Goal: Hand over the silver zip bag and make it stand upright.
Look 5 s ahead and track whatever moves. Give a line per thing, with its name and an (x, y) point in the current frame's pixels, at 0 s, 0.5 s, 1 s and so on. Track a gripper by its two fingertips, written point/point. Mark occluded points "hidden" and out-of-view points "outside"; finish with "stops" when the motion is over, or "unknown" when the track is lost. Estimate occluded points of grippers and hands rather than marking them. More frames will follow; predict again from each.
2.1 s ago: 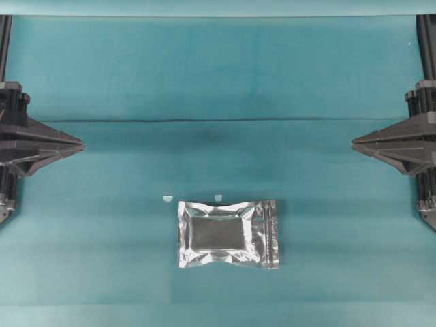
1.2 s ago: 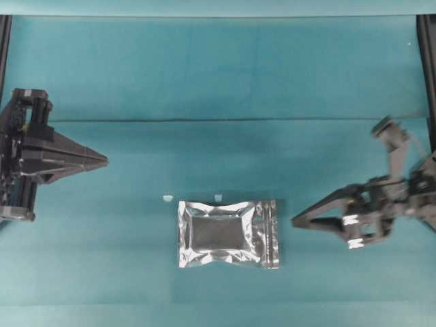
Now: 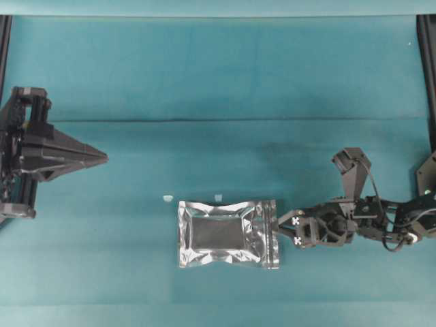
silver zip bag: (228, 234) (228, 234) (226, 233) (225, 233) (223, 232) (228, 241) (239, 243) (253, 227) (241, 189) (230, 179) (222, 185)
right gripper: (271, 225)/(272, 229) (257, 228)/(258, 231) (255, 228)/(255, 230) (252, 227)/(252, 230) (249, 227)/(249, 230) (247, 228)/(249, 230) (249, 227)/(250, 230) (244, 218)/(245, 222) (233, 183)/(233, 186) (223, 174)/(223, 178) (217, 181)/(217, 184)

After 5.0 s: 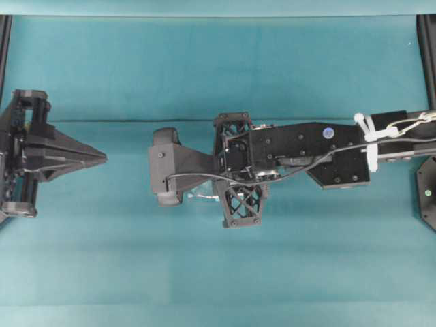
left gripper: (107, 157)/(107, 160) (118, 159)/(118, 168) (143, 158)/(141, 197) (182, 166)/(180, 205) (206, 168)/(205, 206) (216, 170)/(219, 203) (213, 173)/(221, 196) stops
right gripper: (217, 181)/(217, 184) (216, 180)/(216, 183) (216, 180)/(216, 183) (216, 180)/(216, 183) (215, 180)/(215, 183) (215, 180)/(215, 183) (214, 178)/(214, 183) (214, 171)/(214, 188) (218, 165)/(218, 196) (239, 165)/(237, 204) (287, 180)/(282, 219)

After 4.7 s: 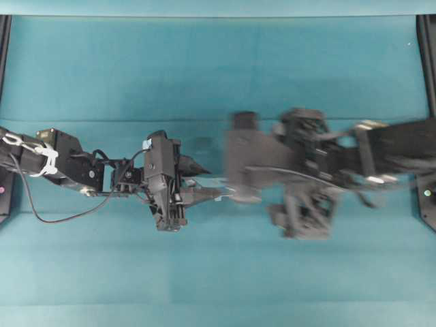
right gripper: (270, 172)/(266, 209) (300, 185)/(295, 226) (313, 172)/(310, 214) (317, 154)/(313, 195) (312, 142)/(306, 181) stops

